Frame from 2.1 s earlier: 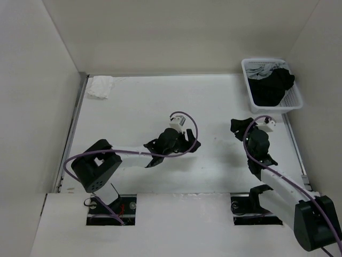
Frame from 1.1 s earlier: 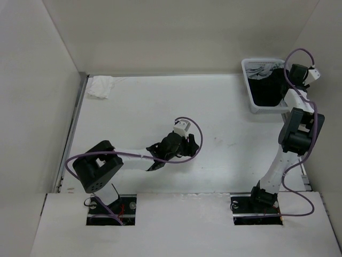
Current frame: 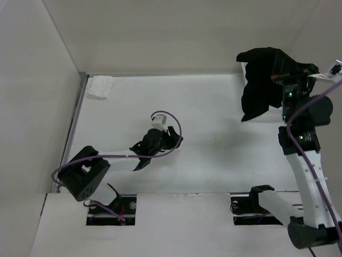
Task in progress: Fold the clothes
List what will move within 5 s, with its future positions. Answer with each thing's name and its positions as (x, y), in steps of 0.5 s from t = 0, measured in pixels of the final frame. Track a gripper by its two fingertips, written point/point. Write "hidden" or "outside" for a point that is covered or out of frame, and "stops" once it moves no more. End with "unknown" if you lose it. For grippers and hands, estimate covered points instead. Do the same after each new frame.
black tank top: (262, 81) (209, 137) (184, 157) (185, 157) (181, 150) (170, 136) (169, 133) (173, 128) (167, 126) (158, 136) (154, 139)
robot's left gripper: (174, 137)/(182, 138) (152, 125)/(159, 123) (154, 154)/(163, 153) (167, 148)/(169, 148) (163, 136)/(164, 136) (138, 109)/(140, 108) (99, 68)/(100, 67) (142, 74)/(143, 73) (135, 60)/(136, 59) (130, 86)/(136, 83) (146, 146)/(154, 144)
robot's right gripper: (279, 49)/(279, 49) (194, 92)/(199, 95) (199, 134)/(204, 136) (201, 164)/(208, 167) (203, 167)/(203, 167) (209, 135)/(209, 135) (206, 144)/(206, 144) (211, 121)/(211, 121) (175, 149)/(175, 149) (189, 144)/(189, 144) (201, 142)/(209, 144)

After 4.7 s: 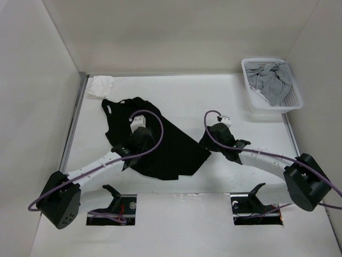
black tank top: (154, 140) (154, 139) (167, 132) (175, 127) (177, 126) (177, 126) (177, 126) (176, 127) stops
robot's left gripper: (146, 143)/(154, 142) (143, 141)/(150, 139) (165, 121)/(169, 119) (165, 132)/(173, 131) (165, 159)/(170, 157) (168, 159)/(170, 157) (167, 158)/(168, 157) (151, 158)/(152, 157) (137, 152)/(138, 151) stops
robot's right gripper: (200, 142)/(209, 144) (195, 140)/(201, 141) (202, 143)/(202, 143) (209, 148)/(213, 150) (207, 145)/(212, 147) (208, 145)/(212, 147) (208, 146)/(212, 148) (205, 158)/(212, 161) (208, 167)/(214, 169) (212, 167)/(217, 169) (211, 165)/(211, 165)

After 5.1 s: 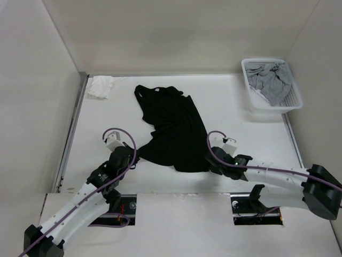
black tank top: (175, 129) (173, 121) (173, 110) (172, 113) (168, 41) (168, 102) (166, 129) (166, 116) (167, 109) stops
robot's left gripper: (137, 151)/(138, 151) (114, 100)/(115, 99) (58, 61)/(59, 60) (106, 54)/(107, 53) (77, 23)/(78, 22) (110, 123)/(111, 122) (114, 139)/(115, 138) (121, 82)/(122, 81) (124, 106)/(129, 101) (122, 133)/(126, 127) (124, 130)/(126, 128)
robot's right gripper: (211, 166)/(211, 166) (242, 104)/(242, 104) (281, 42)/(281, 42) (218, 35)/(218, 35) (243, 5)/(243, 5) (215, 129)/(215, 129) (207, 159)/(207, 159) (212, 87)/(212, 87) (207, 101)/(209, 102) (205, 127)/(209, 129) (206, 133)/(210, 135)

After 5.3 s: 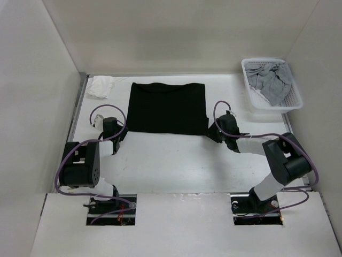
black tank top: (167, 109) (169, 112) (167, 145) (170, 155) (168, 137) (165, 136) (164, 141) (162, 145) (162, 145) (167, 145) (172, 145)
robot's left gripper: (124, 130)/(126, 128) (124, 123)/(124, 122) (91, 112)/(92, 112) (121, 127)/(122, 125) (128, 102)/(129, 101) (121, 119)/(121, 117) (116, 134)/(116, 133) (111, 146)/(112, 141) (132, 141)/(134, 138) (151, 137)/(154, 135) (161, 137)/(165, 135)
robot's right gripper: (205, 132)/(207, 134) (209, 124)/(209, 124) (238, 124)/(238, 124) (219, 124)/(219, 124) (210, 105)/(210, 105) (214, 122)/(214, 122) (211, 147)/(211, 147) (204, 159)/(211, 162) (203, 151)/(208, 153) (206, 148)/(206, 148) (214, 135)/(214, 135)

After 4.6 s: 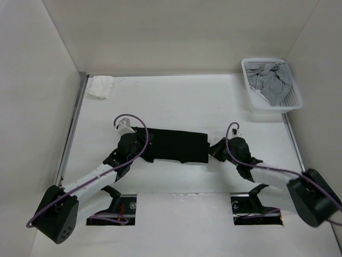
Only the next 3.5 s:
robot's left gripper: (149, 136)/(153, 134) (161, 137)/(165, 136) (141, 130)/(144, 127) (136, 132)/(140, 130) (136, 138)/(143, 134) (128, 144)/(138, 137) (130, 144)/(140, 136) (135, 141)/(145, 136)
robot's right gripper: (205, 149)/(205, 149) (216, 136)/(216, 136) (167, 132)/(167, 132) (161, 140)/(162, 140) (205, 140)/(207, 141) (222, 133)/(230, 138) stops

